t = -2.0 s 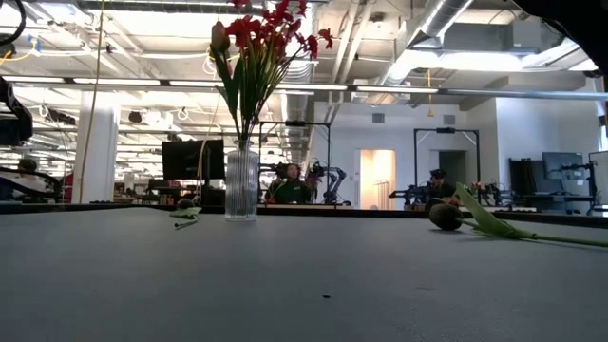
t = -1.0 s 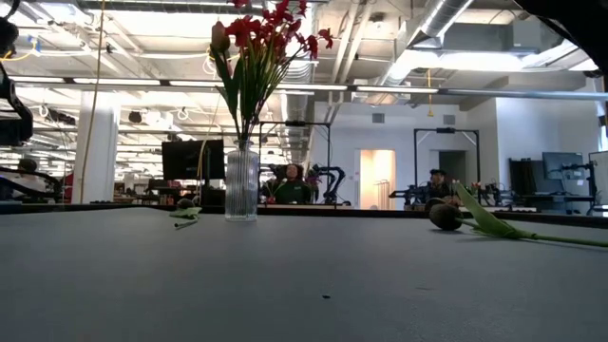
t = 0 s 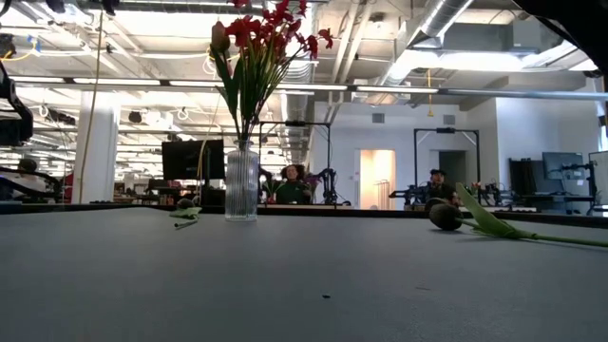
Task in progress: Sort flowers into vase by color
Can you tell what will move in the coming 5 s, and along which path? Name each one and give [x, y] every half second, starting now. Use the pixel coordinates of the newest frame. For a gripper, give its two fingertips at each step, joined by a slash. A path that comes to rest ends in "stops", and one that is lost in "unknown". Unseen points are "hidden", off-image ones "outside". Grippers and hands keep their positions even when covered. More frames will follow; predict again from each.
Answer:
dark tulip with long green stem: [498, 224] [498, 224] [498, 224] [498, 224] [498, 224] [498, 224] [498, 224] [487, 223] [440, 218] [428, 228] [418, 236]
robot's left gripper: outside outside outside [9, 74]/outside [54, 87]/[48, 80] [76, 92]/[72, 86] [70, 95]/[65, 89] [63, 95]/[58, 89] [65, 95]/[60, 89] stops
robot's right gripper: outside outside outside outside [407, 46]/[408, 60] [464, 171]/[481, 177] [512, 240]/[532, 234] [536, 247]/[552, 241] [483, 189]/[484, 189] [366, 48]/[366, 48] [395, 191]/[407, 196]

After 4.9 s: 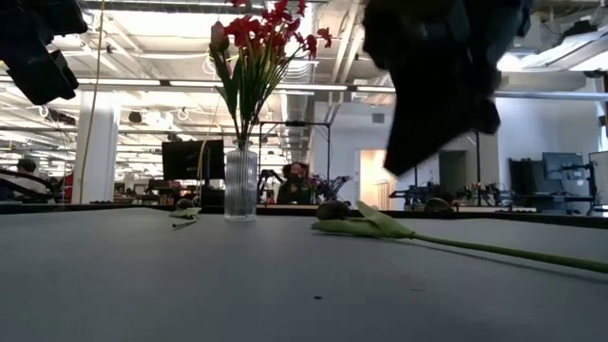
robot's left gripper: [69, 96]/[64, 90] [68, 96]/[64, 90] [68, 96]/[64, 90] [70, 96]/[65, 90] [78, 96]/[74, 90] [93, 33]/[88, 27] [98, 59]/[94, 56] [102, 30]/[97, 25] outside outside outside
robot's right gripper: [387, 166]/[395, 171] [402, 213]/[422, 216] [415, 262]/[420, 261] [304, 54]/[304, 54] outside outside outside outside outside outside outside

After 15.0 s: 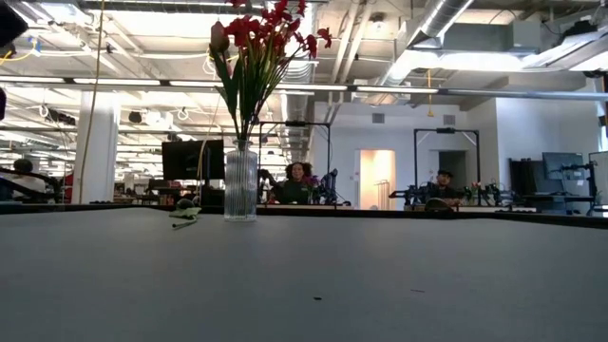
robot's left gripper: outside [28, 7]/outside [43, 11]/outside [43, 2]/outside outside outside outside [69, 7]/outside [74, 10]/outside stops
robot's right gripper: outside outside [272, 1]/[280, 13] [146, 172]/[168, 172] [152, 170]/[171, 174] [167, 179]/[183, 183] [164, 235]/[176, 236] [193, 231]/[194, 231] [206, 157]/[208, 157] [193, 190]/[215, 189] [185, 227]/[224, 228]

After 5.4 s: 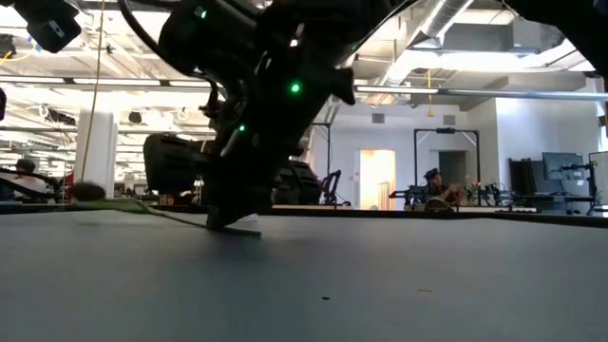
dark tulip with long green stem: [148, 208] [203, 160] [241, 94] hidden hidden hidden hidden hidden hidden hidden hidden
robot's left gripper: [74, 11]/outside [65, 9]/outside [68, 13]/outside [67, 16]/[51, 1] [67, 12]/outside outside outside outside outside outside outside
robot's right gripper: [219, 251]/[220, 251] [247, 153]/[247, 153] [313, 103]/[313, 103] outside outside outside outside outside outside outside outside

